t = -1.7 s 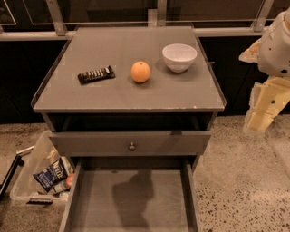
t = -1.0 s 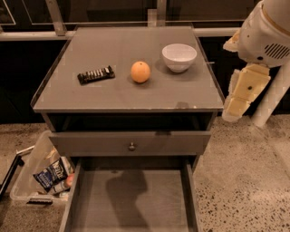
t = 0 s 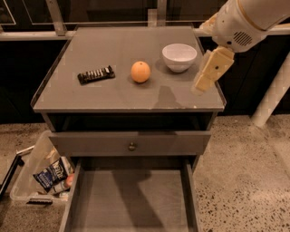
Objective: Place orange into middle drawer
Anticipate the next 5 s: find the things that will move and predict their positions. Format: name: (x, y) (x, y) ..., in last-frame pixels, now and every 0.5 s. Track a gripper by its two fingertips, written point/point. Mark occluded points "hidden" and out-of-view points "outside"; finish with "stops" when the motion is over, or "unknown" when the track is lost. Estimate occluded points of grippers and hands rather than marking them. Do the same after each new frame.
robot gripper: (197, 92)/(200, 28) (188, 90)/(191, 29) (179, 88)/(181, 29) (159, 90)/(163, 37) (150, 90)/(157, 43) (145, 90)/(153, 46) (141, 88)/(148, 48) (138, 88)/(145, 51) (136, 85)/(140, 57) (135, 81)/(137, 63) (134, 79)/(136, 63)

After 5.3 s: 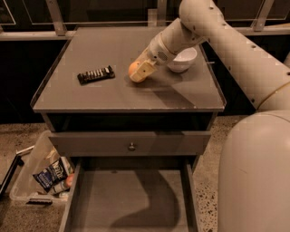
orange: (138, 72) (142, 72) (151, 72) (160, 77) (171, 89) (177, 104) (178, 125) (176, 127) (174, 136) (172, 148) (170, 156)
robot gripper: (133, 78)/(135, 63) (138, 79)/(139, 63) (146, 80)/(148, 62) (155, 85)/(157, 66) (165, 97)/(169, 76) (170, 114)/(175, 91) (170, 135)/(176, 111) (168, 138)/(174, 114) (166, 146)/(172, 123) (165, 157)/(170, 136) (164, 165)/(169, 144)

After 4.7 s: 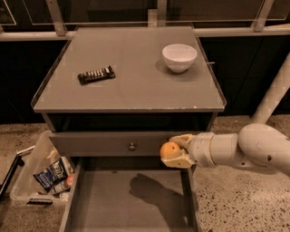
orange: (171, 152) (169, 158) (166, 165) (161, 173) (156, 180) (151, 187) (152, 189) stops
robot gripper: (164, 161)/(169, 140) (163, 167)/(169, 146) (160, 174)/(165, 154) (155, 182)/(160, 162) (150, 189)/(155, 170) (146, 195)/(151, 176) (147, 197)/(152, 179) (149, 198)/(154, 181) stops

